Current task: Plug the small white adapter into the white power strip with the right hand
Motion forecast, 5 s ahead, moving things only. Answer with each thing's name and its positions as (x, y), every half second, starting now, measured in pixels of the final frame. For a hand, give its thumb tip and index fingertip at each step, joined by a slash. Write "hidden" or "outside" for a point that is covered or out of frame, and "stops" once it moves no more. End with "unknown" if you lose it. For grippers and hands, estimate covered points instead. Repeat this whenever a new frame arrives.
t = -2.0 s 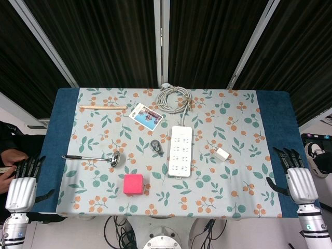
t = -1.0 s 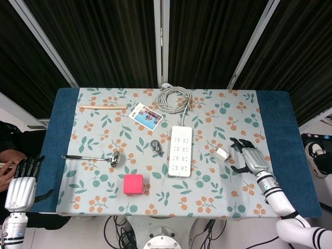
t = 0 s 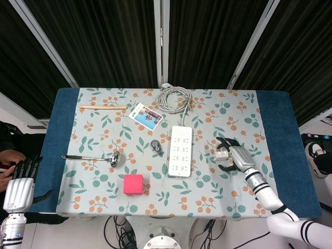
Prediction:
small white adapter: (221, 156) (221, 156) (221, 155) (222, 150) (220, 148) (216, 148) stops
right robot hand: (219, 165)/(216, 138) (229, 163)/(225, 147) (224, 160)/(221, 150) (223, 155)/(221, 146) (222, 152)/(218, 142) (219, 151)/(213, 142) (217, 151)/(210, 139) (218, 152)/(208, 135) (219, 152)/(213, 134) (221, 152)/(218, 136) (218, 149)/(215, 138)

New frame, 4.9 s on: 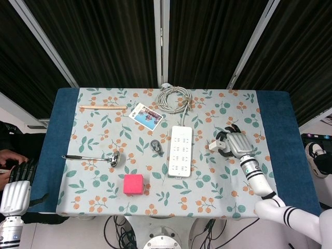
small white adapter: (217, 146) (214, 143) (198, 142) (181, 148) (182, 147) (182, 147) (182, 147) hidden hidden hidden (182, 148)
right robot hand: (219, 150)/(216, 139) (215, 146)/(212, 137) (199, 145)/(195, 136) (182, 150)/(177, 140) (182, 150)/(178, 139) (182, 150)/(178, 139) (182, 150)/(177, 139) (182, 151)/(176, 140) (182, 151)/(176, 139) (183, 150)/(175, 135) (179, 147)/(175, 141)

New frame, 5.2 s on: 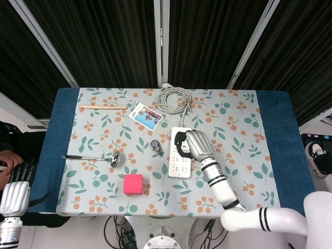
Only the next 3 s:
right robot hand: (177, 146)/(175, 143) (174, 139)/(171, 137) (167, 143)/(164, 141) (163, 144)/(161, 143) (161, 146)/(158, 145) (167, 143)/(164, 141) (196, 143)/(191, 134)

